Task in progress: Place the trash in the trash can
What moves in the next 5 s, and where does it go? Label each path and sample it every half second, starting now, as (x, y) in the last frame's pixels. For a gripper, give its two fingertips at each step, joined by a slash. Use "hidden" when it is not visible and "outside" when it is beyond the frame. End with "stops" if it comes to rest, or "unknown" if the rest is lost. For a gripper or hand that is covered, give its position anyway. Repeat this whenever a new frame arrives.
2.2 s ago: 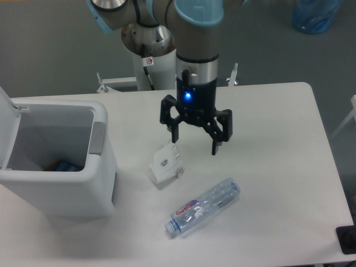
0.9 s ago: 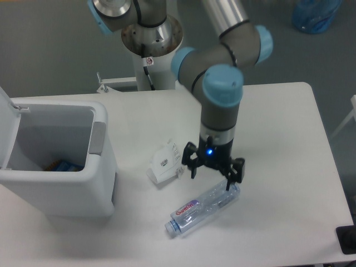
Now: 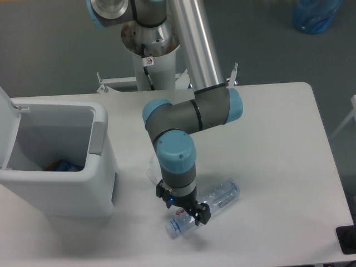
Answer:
clear plastic water bottle: (204, 207) (204, 207) (202, 204) (201, 205) (195, 211) (181, 217) (130, 192) (83, 164) (48, 139) (69, 148) (71, 166)
gripper: (198, 224)/(171, 208) (197, 229)/(171, 212) (195, 228)/(177, 217) (192, 230)/(180, 222) (201, 236)/(187, 228) (186, 238)/(167, 229) (129, 214)/(107, 199) (85, 178)/(60, 155) (28, 143)/(4, 119) (26, 143)/outside (102, 147)/(63, 114)

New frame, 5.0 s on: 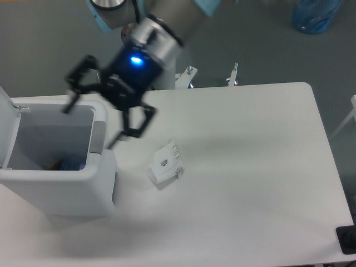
white plastic wrapper: (166, 164) (166, 164) (166, 164) (166, 164) (165, 166) (162, 175) (163, 181) (160, 177) (114, 147) (52, 134) (59, 156)
gripper: (102, 147)/(63, 114) (173, 156)/(138, 133) (184, 152)/(154, 137) (176, 163)/(150, 148) (173, 165)/(153, 153) (165, 167)/(165, 167) (178, 181)/(178, 181) (186, 179)/(186, 179) (140, 145)/(140, 145) (58, 122)/(56, 121) (79, 137)/(42, 109)

